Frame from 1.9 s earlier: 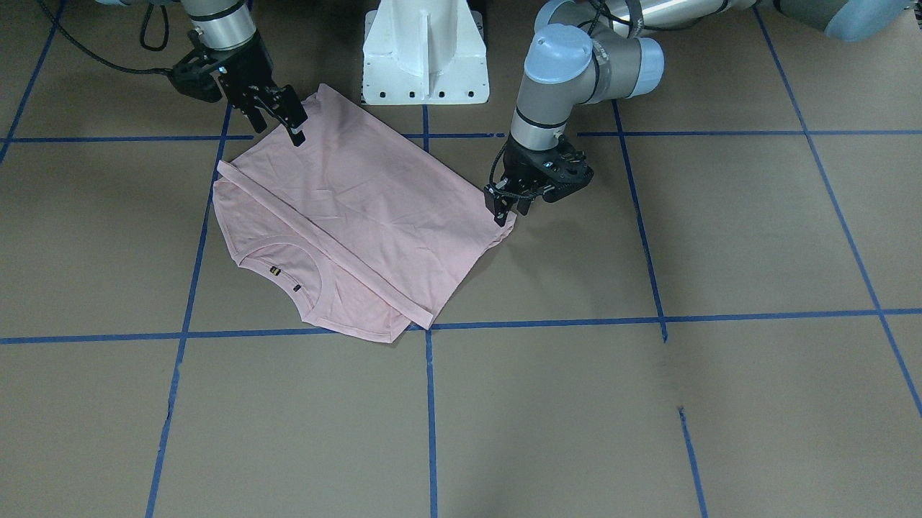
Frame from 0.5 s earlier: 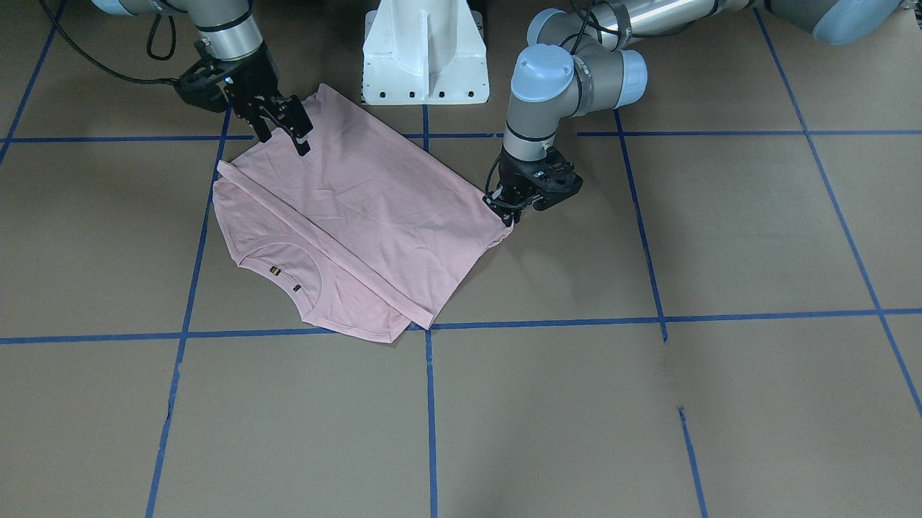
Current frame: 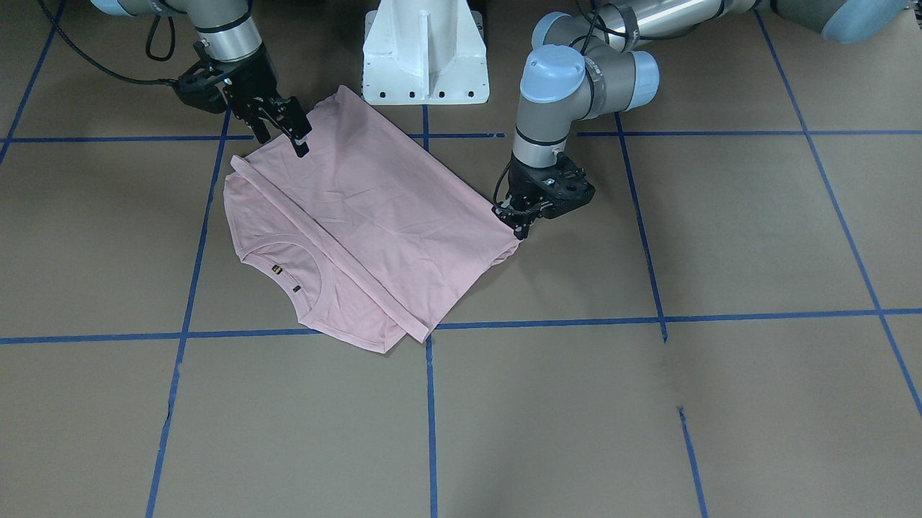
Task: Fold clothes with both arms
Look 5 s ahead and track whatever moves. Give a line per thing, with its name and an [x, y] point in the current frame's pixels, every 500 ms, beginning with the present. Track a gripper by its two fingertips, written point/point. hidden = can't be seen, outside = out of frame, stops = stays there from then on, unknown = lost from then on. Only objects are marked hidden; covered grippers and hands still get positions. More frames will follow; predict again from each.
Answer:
pink T-shirt: [360, 224] [385, 252] [410, 280] [435, 307] stops
robot's left gripper: [520, 240]/[519, 240] [541, 310]/[541, 310] [551, 414]/[551, 414] [557, 390]/[537, 397] [561, 363]/[539, 370] [557, 360]/[535, 367] stops
robot's right gripper: [303, 155]/[267, 143] [300, 159]/[264, 147] [308, 159]/[273, 148] [370, 164]/[334, 155] [384, 176]/[352, 166] [381, 188]/[353, 178] [377, 194]/[350, 183] [380, 193]/[354, 183] [380, 195]/[356, 185] [375, 193]/[364, 189] [371, 189]/[371, 189]

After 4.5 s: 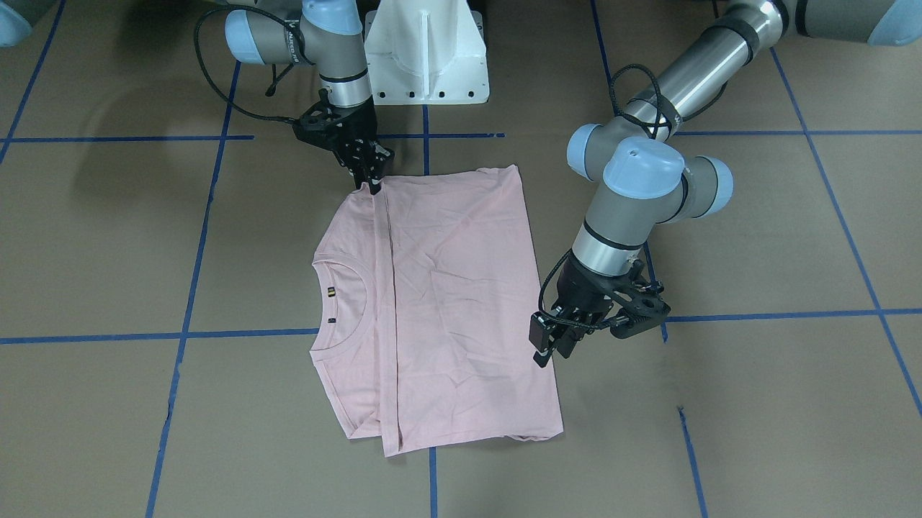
pink T-shirt: [435, 308] [433, 303] [430, 297] [429, 294] [428, 294] [427, 293] stops
robot's left gripper: [561, 358]/[539, 366] [557, 354]/[535, 362] [555, 316]/[534, 322] [522, 217]/[501, 223] [509, 171]/[487, 181] [518, 164]/[495, 176] [515, 158]/[495, 169] [515, 157]/[498, 166] [507, 161]/[506, 161] [500, 147]/[500, 147] [502, 115]/[502, 115]
robot's right gripper: [374, 193]/[365, 189] [371, 188]/[371, 188] [367, 175]/[367, 175] [363, 163]/[363, 163] [362, 162]/[362, 162] [363, 162]/[363, 162] [363, 161]/[363, 161] [363, 162]/[363, 162] [363, 162]/[363, 162] [359, 157]/[359, 157] [342, 131]/[342, 131]

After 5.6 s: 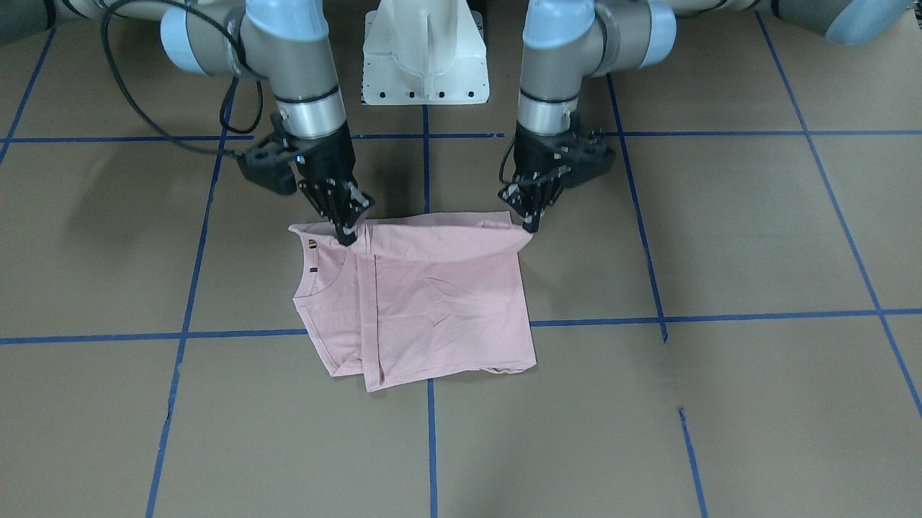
pink T-shirt: [415, 295] [418, 303] [421, 311] [411, 324] [399, 337] stops
robot's left gripper: [529, 229]/[529, 229] [532, 289]/[532, 289] [536, 311]/[535, 312] [553, 377]/[547, 380] [580, 389]/[553, 397] [655, 335]/[626, 335] [884, 293]/[846, 284] outside outside outside outside
robot's right gripper: [350, 241]/[350, 241] [349, 307]/[349, 307] [353, 340]/[353, 340] [351, 393]/[350, 393] [304, 460]/[265, 448] [141, 451]/[74, 446] outside outside outside outside outside

